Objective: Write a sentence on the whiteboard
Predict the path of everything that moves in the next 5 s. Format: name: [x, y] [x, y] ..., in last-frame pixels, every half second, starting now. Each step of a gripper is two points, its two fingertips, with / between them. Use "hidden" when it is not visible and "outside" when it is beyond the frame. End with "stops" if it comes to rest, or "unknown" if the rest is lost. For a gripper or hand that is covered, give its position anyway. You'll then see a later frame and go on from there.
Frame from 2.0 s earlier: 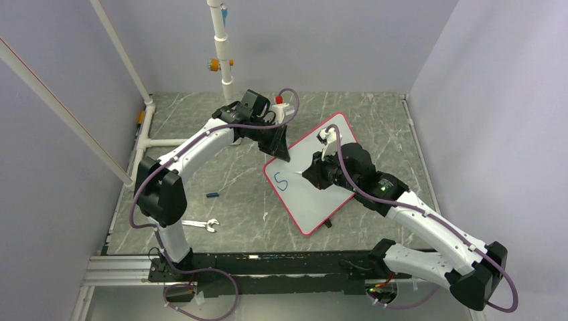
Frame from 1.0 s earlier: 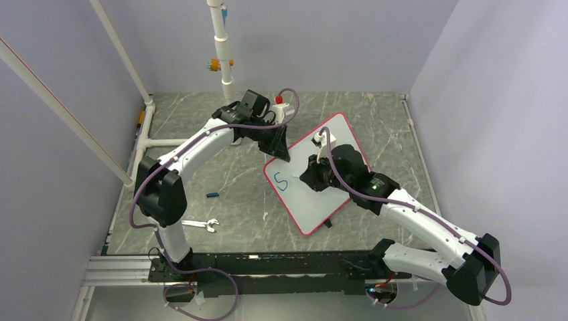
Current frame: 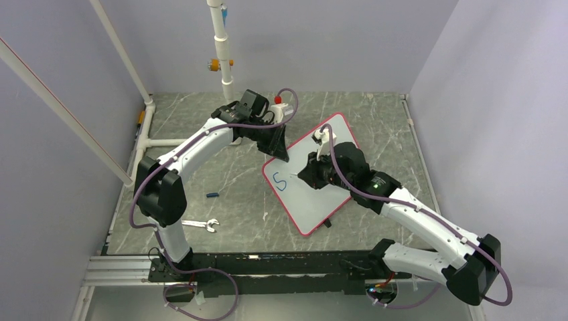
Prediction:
white marker pen: [303, 176] [302, 178] [303, 175] [303, 170] [304, 166] [307, 166] [310, 166] [312, 166] [315, 162] [319, 156] [319, 154]
robot's right gripper: [300, 174]/[302, 173] [299, 176]/[301, 175] [301, 179]/[303, 178] [298, 174]/[300, 173] [302, 165]/[303, 164] [307, 174]/[308, 173] [303, 164]/[305, 164] [309, 163]/[311, 163] [313, 169]/[315, 169] [318, 156]/[320, 156] [315, 149]/[317, 149]

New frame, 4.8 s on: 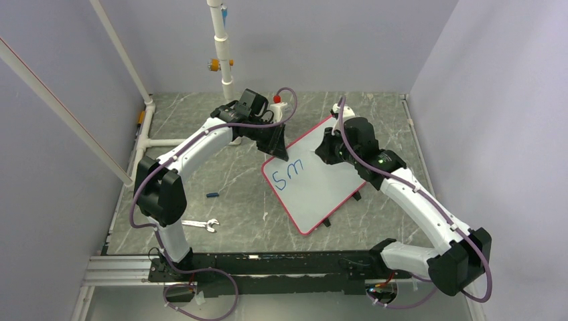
white marker pen: [320, 153] [318, 155] [319, 159] [319, 157] [314, 145] [316, 148] [319, 141] [320, 141] [321, 146] [324, 154] [326, 156]
robot's right gripper: [317, 151]/[319, 150] [315, 149]/[317, 149] [316, 159]/[318, 159] [318, 154]/[320, 153] [311, 144]/[313, 144] [314, 148]/[316, 147] [319, 138]/[321, 138] [317, 138]/[319, 138] [318, 143]/[320, 143] [321, 154]/[323, 153] [323, 156]/[325, 155]

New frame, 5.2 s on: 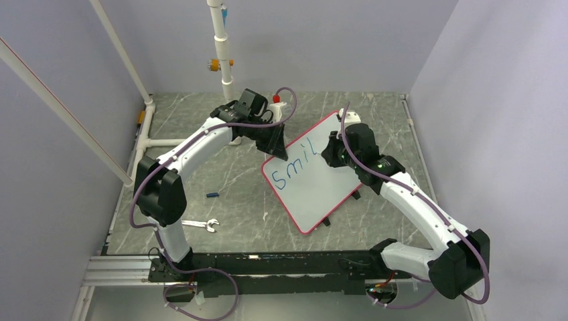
white marker pen: [327, 155] [329, 152] [330, 148] [329, 147] [332, 146] [330, 145] [328, 146] [330, 151] [335, 148] [340, 145] [337, 152]
robot's right gripper: [324, 153]/[326, 153] [328, 150]/[330, 149] [328, 146]/[330, 146] [327, 147]/[329, 147] [329, 144]/[331, 144] [327, 144]/[329, 144] [324, 144]/[326, 144] [327, 150]/[329, 150] [332, 149]/[334, 149] [338, 141]/[340, 141] [336, 148]/[338, 148]

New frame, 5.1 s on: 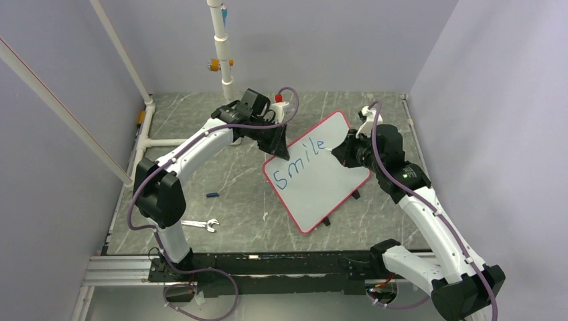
white marker pen: [336, 153] [332, 162] [319, 177] [311, 186] [306, 192] [306, 192] [304, 193] [307, 196] [310, 199] [309, 202] [309, 197]
robot's right gripper: [334, 151]/[336, 151] [329, 161]/[331, 160] [316, 175]/[318, 174] [308, 182]/[310, 181] [303, 189]/[305, 188] [303, 189]/[305, 188] [301, 191]/[303, 190] [302, 195]/[304, 194] [306, 196]/[308, 195] [306, 199]/[308, 198] [300, 199]/[302, 198]

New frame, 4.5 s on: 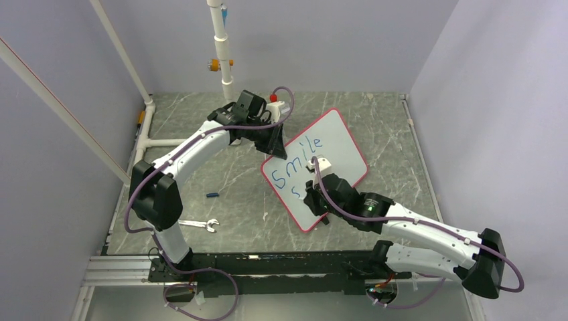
white marker pen: [309, 202] [309, 196] [309, 190] [308, 191] [311, 188] [312, 185] [311, 185] [309, 185] [313, 192] [315, 195] [318, 187]
robot's right gripper: [305, 200]/[307, 199] [299, 197]/[301, 196] [305, 185]/[307, 184] [306, 189]/[308, 188] [307, 186]/[309, 185] [310, 183]/[312, 182] [307, 182]/[309, 181] [307, 183]/[309, 182] [309, 189]/[311, 189] [311, 192]/[313, 192] [315, 186]/[317, 185]

